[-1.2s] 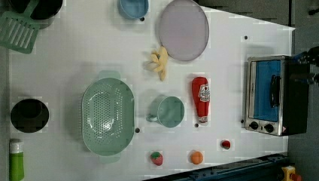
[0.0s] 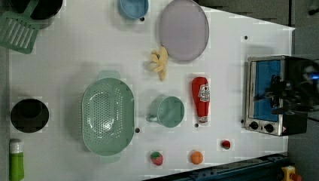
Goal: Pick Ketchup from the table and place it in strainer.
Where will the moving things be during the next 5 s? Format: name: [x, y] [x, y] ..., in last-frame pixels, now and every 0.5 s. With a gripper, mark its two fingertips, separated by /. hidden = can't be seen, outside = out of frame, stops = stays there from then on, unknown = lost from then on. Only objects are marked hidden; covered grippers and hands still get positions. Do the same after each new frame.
red ketchup bottle: [201, 99] [201, 99] [201, 99] [201, 99] [201, 98] [206, 93] [241, 90] [214, 92] [150, 107] [118, 113] [110, 114]
black two-finger gripper: [254, 99]/[272, 111] [224, 100]/[242, 103] [210, 95]/[226, 94] [200, 98]/[214, 97] [193, 103]/[206, 100] [198, 97]/[210, 96] [228, 95]/[242, 96] [199, 98]/[214, 100] [136, 113]/[151, 115] [120, 115]/[137, 117] [143, 112]/[163, 115]

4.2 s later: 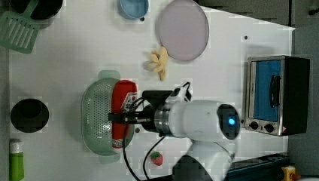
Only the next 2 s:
red ketchup bottle: [123, 112] [115, 113] [107, 114] stops
black two-finger gripper: [108, 117]/[124, 118] [131, 114]/[149, 116] [154, 111]/[175, 114] [219, 96]/[242, 109] [273, 73]/[286, 96]

